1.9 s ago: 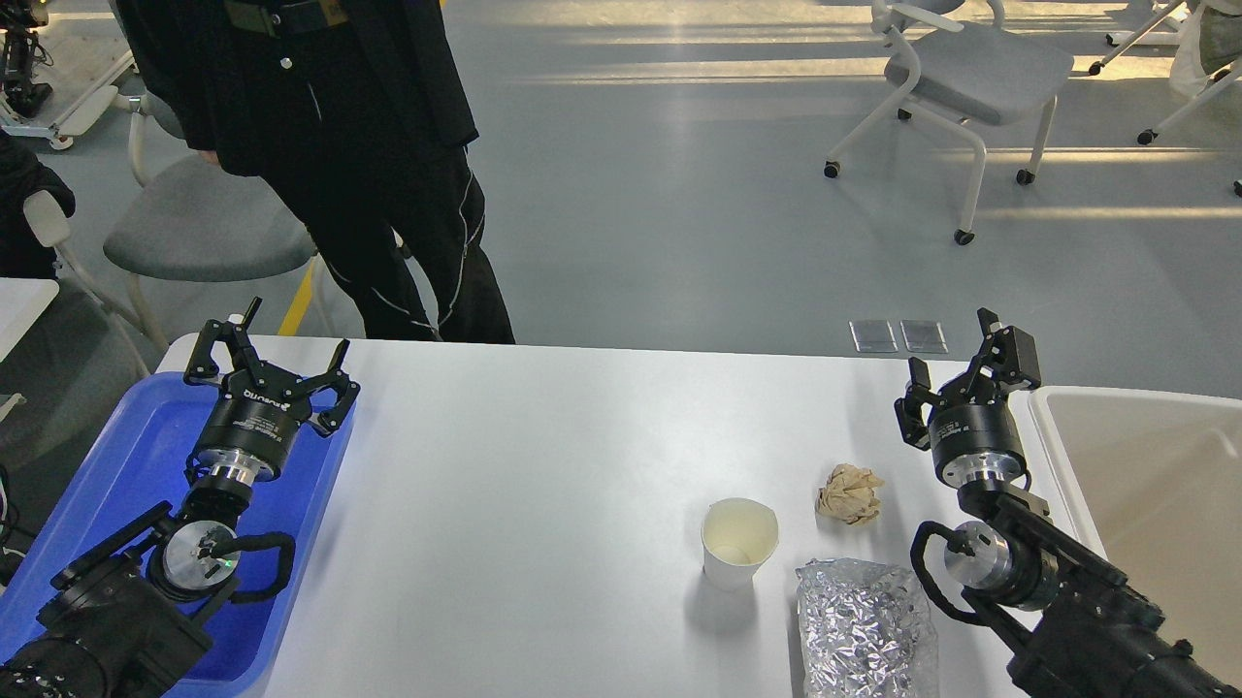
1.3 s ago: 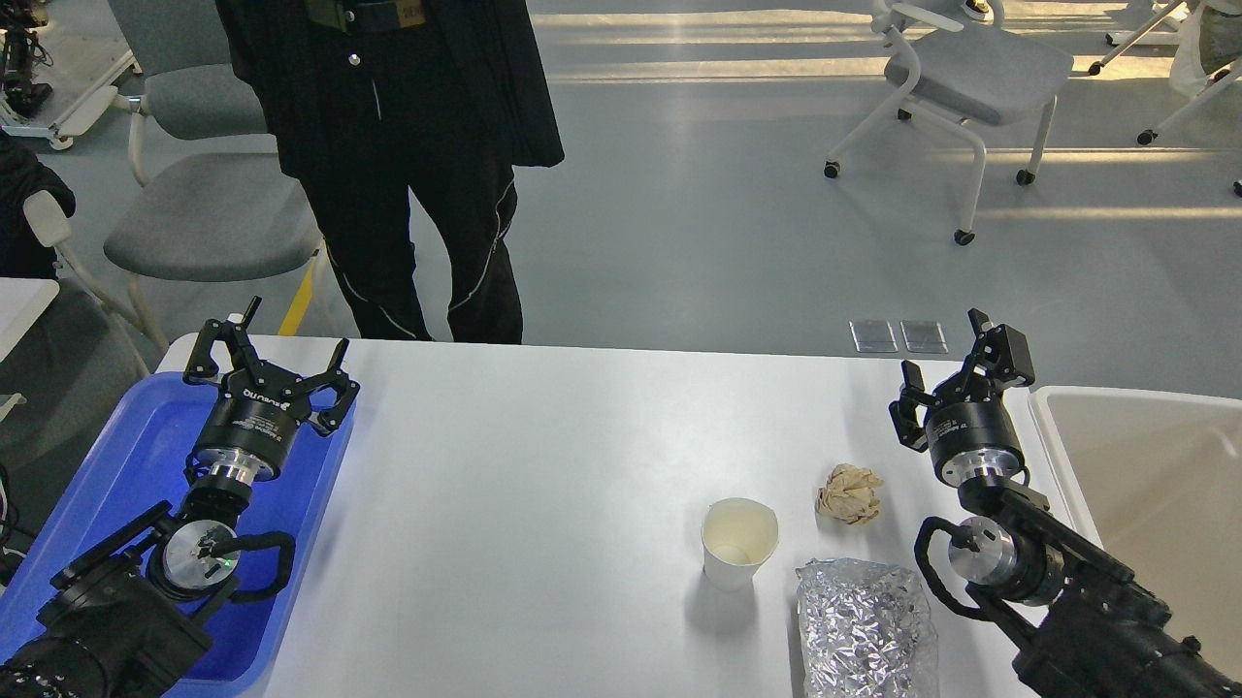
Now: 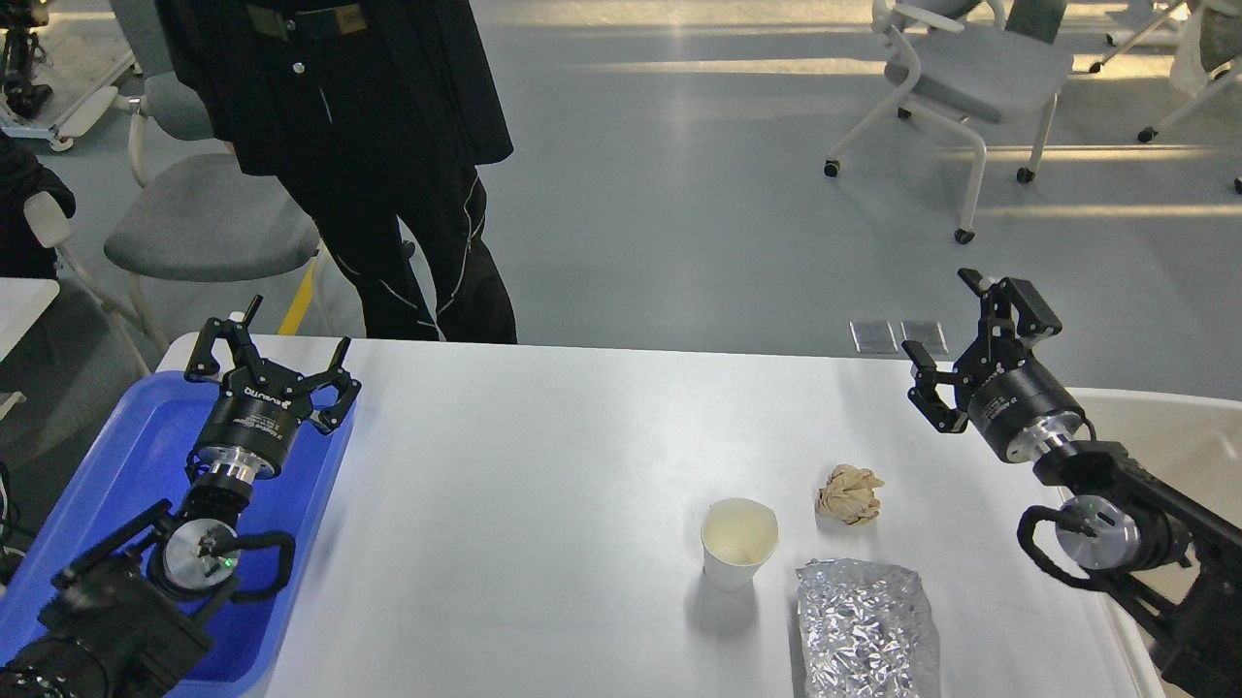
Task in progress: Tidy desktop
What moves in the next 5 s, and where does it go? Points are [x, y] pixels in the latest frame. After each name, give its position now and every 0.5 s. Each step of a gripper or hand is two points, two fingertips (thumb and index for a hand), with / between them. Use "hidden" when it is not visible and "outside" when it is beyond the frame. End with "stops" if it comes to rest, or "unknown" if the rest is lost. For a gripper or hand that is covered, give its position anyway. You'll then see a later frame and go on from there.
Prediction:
white paper cup: [737, 541] [737, 541] [737, 541] [737, 541] [737, 541] [737, 541] [737, 529] [759, 475] [811, 396] [854, 352] [933, 335]
robot's right gripper: [987, 267]/[930, 329] [856, 337]/[867, 393] [793, 471]/[847, 483] [747, 489]/[808, 485] [706, 515]/[766, 502] [720, 508]/[740, 503] [743, 507]/[743, 507] [761, 459]/[761, 459] [818, 368]/[818, 368] [857, 321]/[857, 321] [947, 305]/[947, 305]

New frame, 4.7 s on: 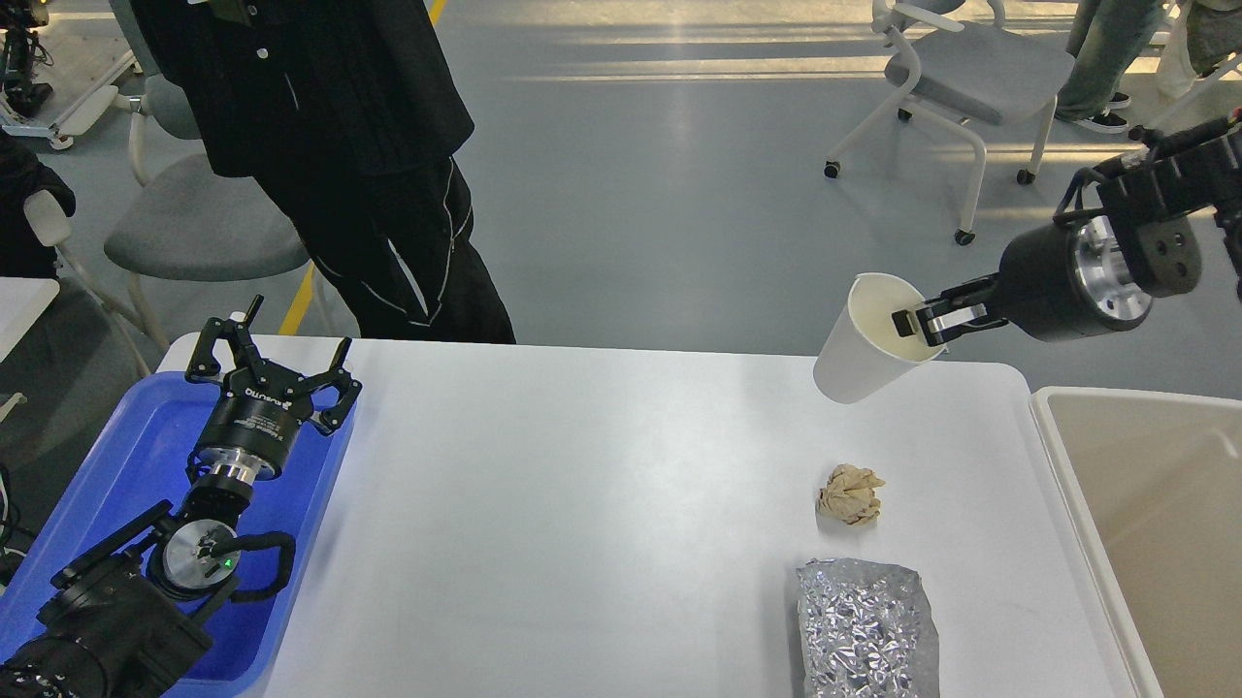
white paper cup: [873, 339] [986, 331] [1113, 326] [1197, 390] [1225, 480] [1232, 510] [1238, 525] hidden hidden hidden hidden
hand on the left: outside outside [208, 153]/[213, 163] [286, 141]/[296, 151] [314, 134]/[320, 142] [288, 148]/[294, 155] [234, 161]/[241, 170] [226, 164]/[210, 196] [266, 156]/[257, 180] [349, 107]/[350, 140] [368, 90]/[372, 128]
hand on the right: outside [259, 178]/[289, 214] [458, 150]/[479, 166] [519, 144]/[534, 158] [547, 137]/[555, 145] [485, 140]/[490, 150] [456, 154]/[464, 163] [379, 143]/[399, 175] [377, 137]/[391, 157] [357, 118]/[367, 139] [337, 120]/[340, 138]
robot's right gripper: [879, 311]/[879, 311] [1008, 313]/[1008, 313] [1152, 319]/[1152, 319] outside outside outside outside outside outside outside [1198, 301]/[1115, 350]

